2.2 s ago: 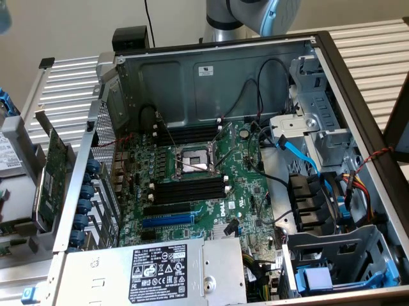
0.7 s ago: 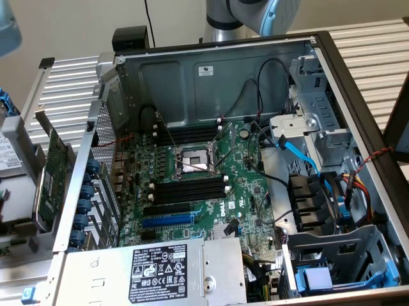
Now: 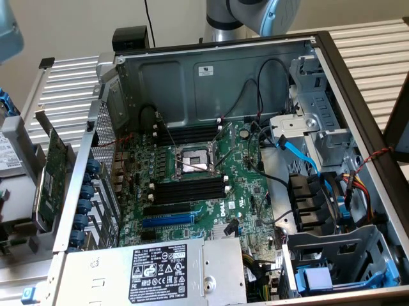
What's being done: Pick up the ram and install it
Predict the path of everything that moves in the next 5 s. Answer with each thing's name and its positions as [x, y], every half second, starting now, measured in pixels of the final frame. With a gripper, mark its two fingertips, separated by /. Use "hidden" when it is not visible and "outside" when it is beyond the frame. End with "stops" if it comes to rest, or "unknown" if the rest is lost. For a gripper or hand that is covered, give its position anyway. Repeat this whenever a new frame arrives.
green RAM stick: [1, 247] hidden hidden hidden hidden hidden hidden hidden hidden hidden [0, 145]

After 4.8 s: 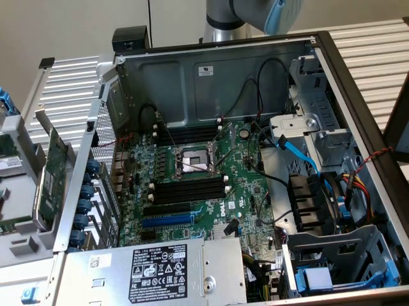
green RAM stick: [0, 146] [0, 143] [0, 140] [7, 137] [13, 133] [26, 129] [41, 124] [56, 121] [73, 118] [90, 117] [106, 116]
black robot gripper: outside outside outside outside [29, 134]/[32, 129] [39, 130]/[42, 126] [54, 125]/[57, 121] [69, 121]/[71, 117] [87, 118]/[89, 114] [104, 116]/[106, 112] [120, 115]/[121, 110]

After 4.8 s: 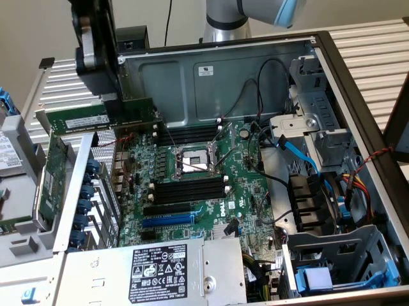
green RAM stick: [100, 117] [114, 115] [131, 111] [140, 101] [148, 90] [153, 90] [159, 89] [165, 89] [171, 89] [173, 95] [175, 101]
black robot gripper: [114, 115]/[116, 111] [128, 114]/[130, 110] [147, 109]/[148, 105] [155, 100]/[156, 95] [162, 88]/[162, 84] [167, 88]/[168, 83] [173, 88]/[173, 83] [179, 88]/[179, 83] [184, 87]/[184, 83] [187, 94]/[187, 89] [187, 100]/[187, 95]

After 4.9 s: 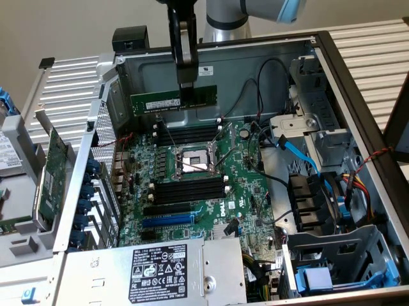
green RAM stick: [174, 101] [175, 103] [176, 105] [178, 109] [180, 113] [182, 117] [183, 122] [184, 128] [184, 135] [185, 141] [186, 147]
black robot gripper: [187, 99]/[187, 95] [188, 102]/[188, 97] [189, 105]/[189, 100] [190, 109]/[190, 105] [192, 113]/[192, 109] [194, 117]/[194, 113] [195, 122]/[195, 118] [195, 128]/[195, 124] [196, 135]/[196, 131] [197, 141]/[197, 137] [198, 147]/[198, 143]

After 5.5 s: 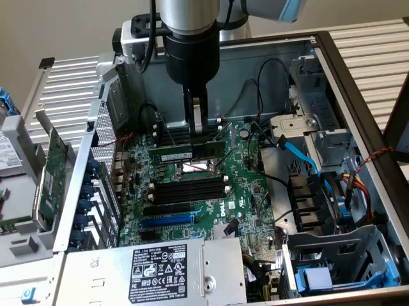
green RAM stick: [187, 153] [188, 158] [188, 163] [188, 169] [189, 172] [190, 174] stops
black robot gripper: [199, 154]/[199, 149] [199, 159]/[199, 154] [200, 164]/[200, 160] [200, 169]/[200, 165] [200, 172]/[200, 168] [201, 175]/[201, 170] stops

